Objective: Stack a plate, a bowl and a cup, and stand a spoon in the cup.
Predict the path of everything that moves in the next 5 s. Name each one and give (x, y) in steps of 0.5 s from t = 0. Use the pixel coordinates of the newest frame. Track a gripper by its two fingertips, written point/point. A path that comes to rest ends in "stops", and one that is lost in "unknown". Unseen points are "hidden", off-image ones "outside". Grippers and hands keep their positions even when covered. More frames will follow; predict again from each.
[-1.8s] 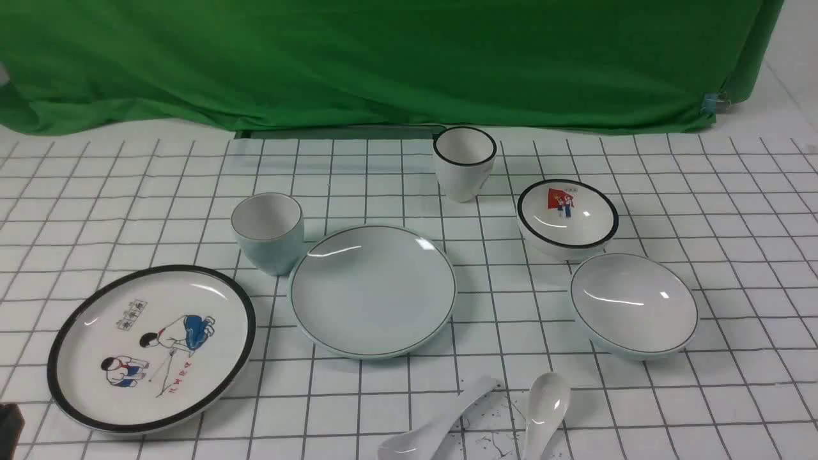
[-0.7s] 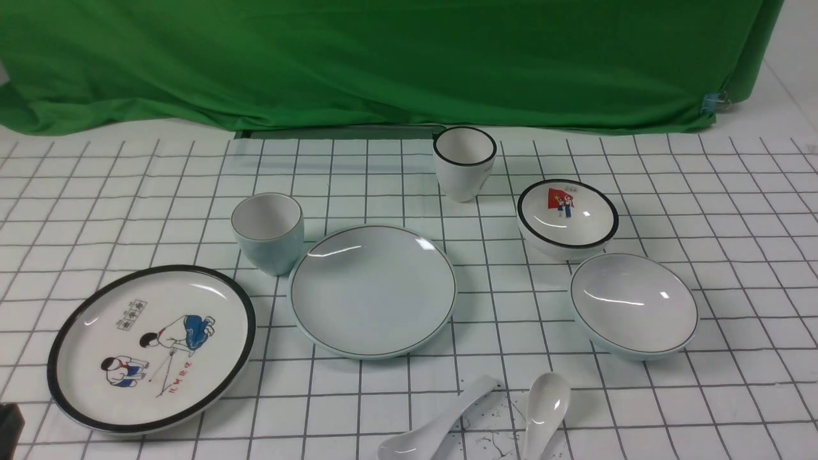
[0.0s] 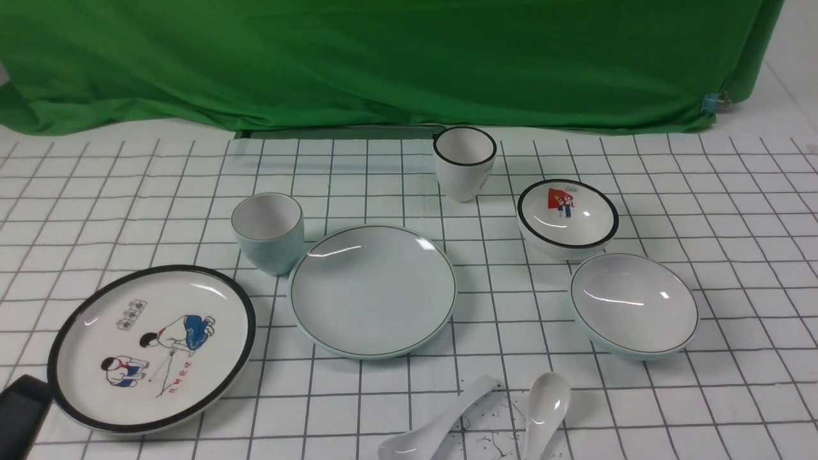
pale blue bowl: (634, 307) (634, 307) (634, 307) (636, 309) (639, 311) (641, 314) (517, 264) (402, 245) (369, 272) stops
robot's left gripper: (4, 389)/(5, 388) outside outside (183, 264)/(184, 265) (254, 270)/(255, 270) (260, 252)/(261, 253) (211, 233)/(212, 234) (99, 186)/(100, 187) (100, 174)/(101, 175) (119, 162)/(160, 169) (187, 198)/(234, 205)
robot's right gripper: outside outside outside (742, 269)/(746, 268) (645, 275)/(691, 264) (647, 274)/(656, 272) (565, 163)/(571, 160) (387, 206)/(392, 204) (375, 233)/(383, 231) (406, 160)/(444, 139) (518, 137)/(548, 111)

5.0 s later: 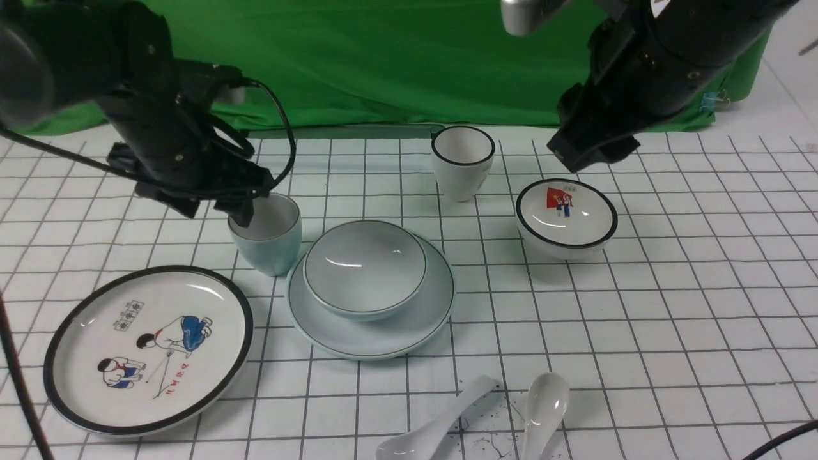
pale blue cup: (268, 233) (263, 216) (381, 235) (369, 254) (369, 254) hidden hidden hidden (369, 254) stops
bluish white ceramic spoon: (435, 424) (435, 424) (435, 424) (435, 424) (435, 424) (435, 424) (435, 424) (431, 416) (428, 351) (399, 167) (377, 184)
robot's left gripper: (187, 198)/(234, 205) (223, 192)/(226, 193) (346, 201)/(349, 202) (337, 225)/(341, 226) (315, 130)/(359, 144) (438, 324)/(481, 363) (462, 362)/(497, 402) (465, 373)/(498, 408) (474, 304)/(484, 312) (399, 76)/(413, 80) (359, 89)/(371, 91)
robot's right gripper: (518, 137)/(548, 111) (535, 157)/(564, 131) (593, 105)/(627, 75) (599, 99)/(634, 68) (650, 69)/(687, 39) outside outside outside outside outside outside

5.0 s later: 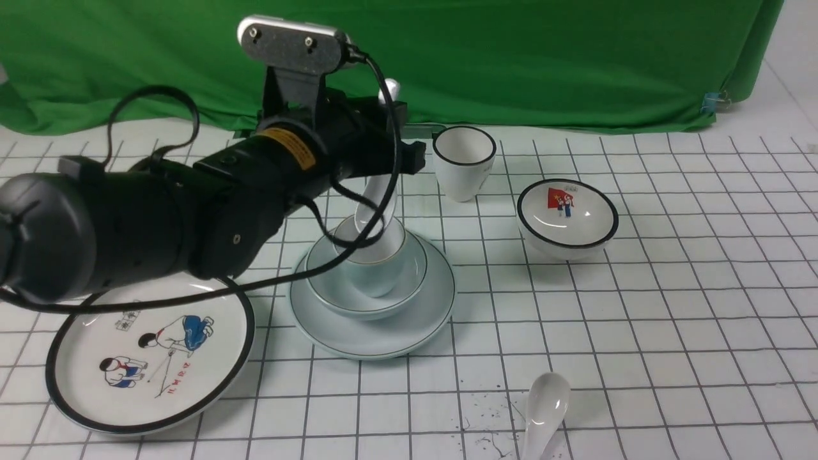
bluish white ceramic spoon: (377, 184) (376, 196) (375, 209) (374, 218) stops
robot's left gripper: (359, 89)/(371, 91) (362, 133)/(374, 135) (322, 102)/(366, 110) (118, 196)/(118, 196) outside outside stops

